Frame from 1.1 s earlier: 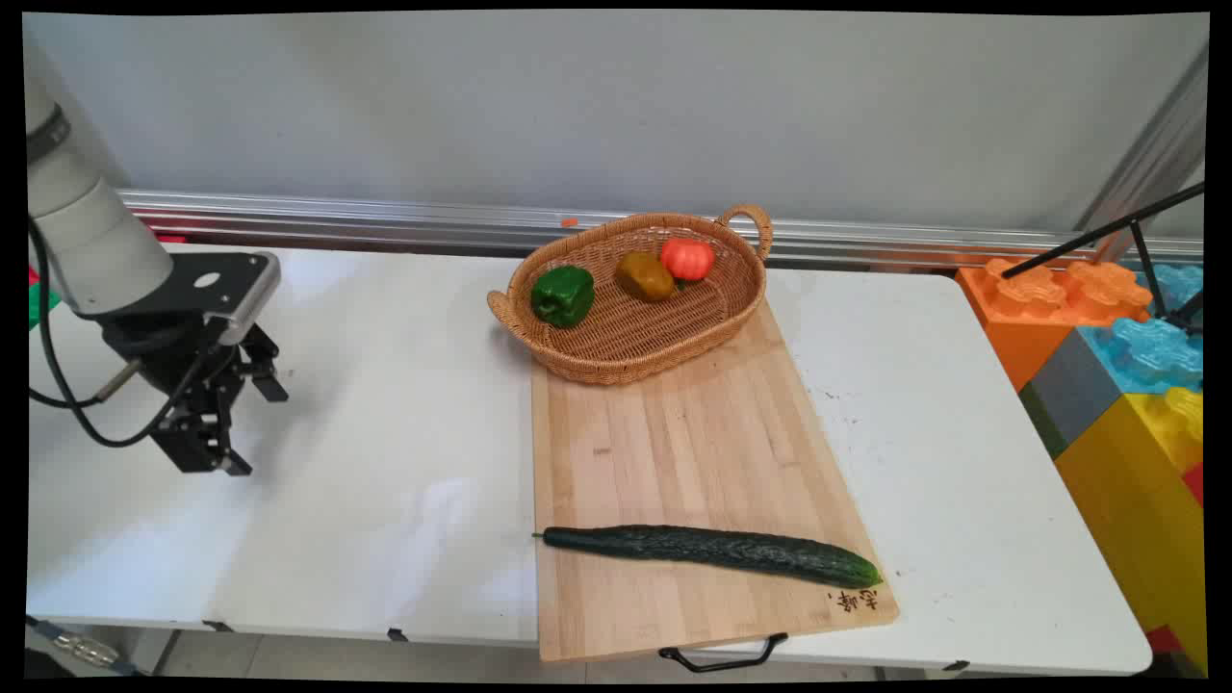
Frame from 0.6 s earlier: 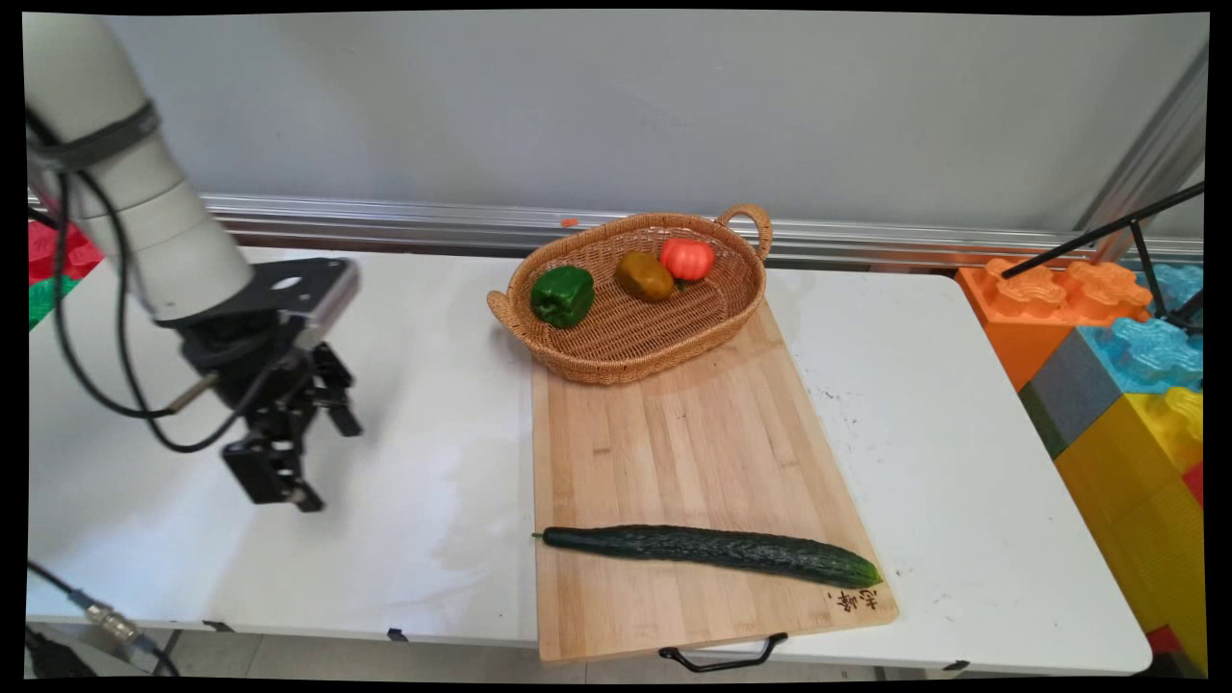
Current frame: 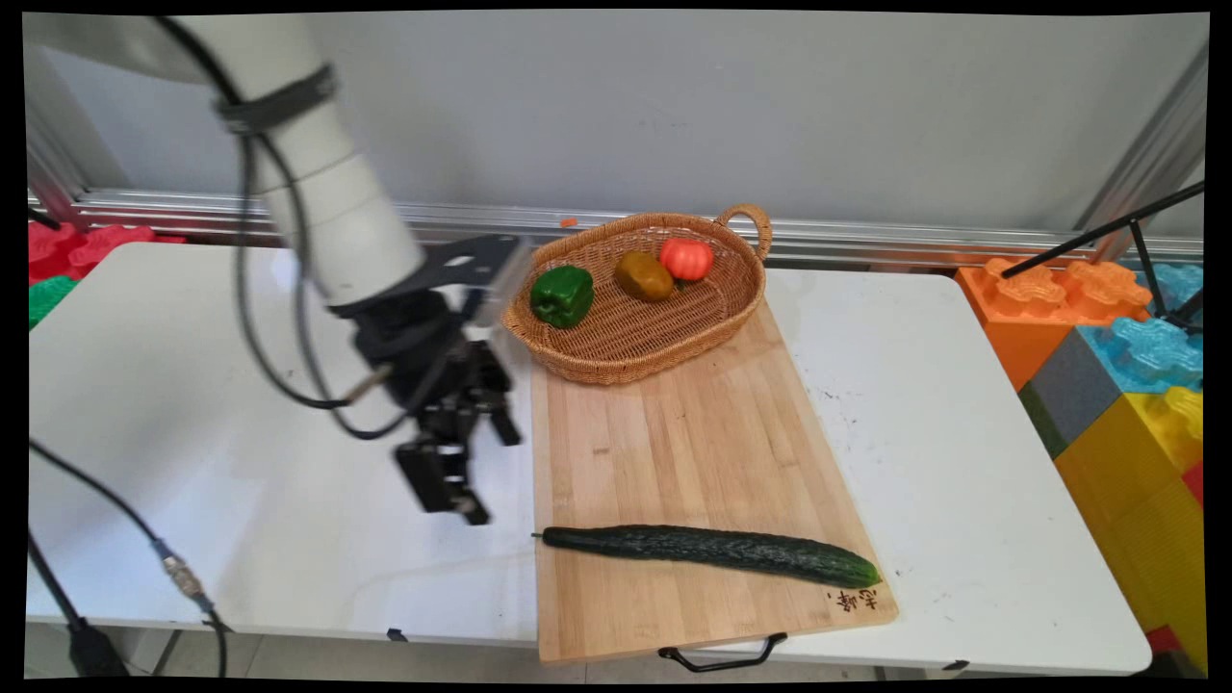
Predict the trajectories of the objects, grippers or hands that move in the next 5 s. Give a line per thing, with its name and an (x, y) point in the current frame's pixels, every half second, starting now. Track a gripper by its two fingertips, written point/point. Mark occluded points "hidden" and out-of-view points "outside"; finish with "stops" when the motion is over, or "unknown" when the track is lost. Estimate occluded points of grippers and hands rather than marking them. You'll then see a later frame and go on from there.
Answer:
long green cucumber: (716, 551) (716, 551) (716, 551) (716, 551) (724, 540) (735, 526) (730, 454) (715, 319) (696, 256) (673, 255) (662, 285)
black robot gripper: (481, 518)/(514, 439) (603, 526)/(625, 448) (693, 549)/(705, 474) (728, 568)/(736, 495) (743, 560)/(749, 503) (756, 546)/(760, 508) (758, 470)/(760, 437) (742, 331)/(735, 302) (722, 265)/(712, 239) (700, 261)/(690, 238) (694, 288)/(683, 266)

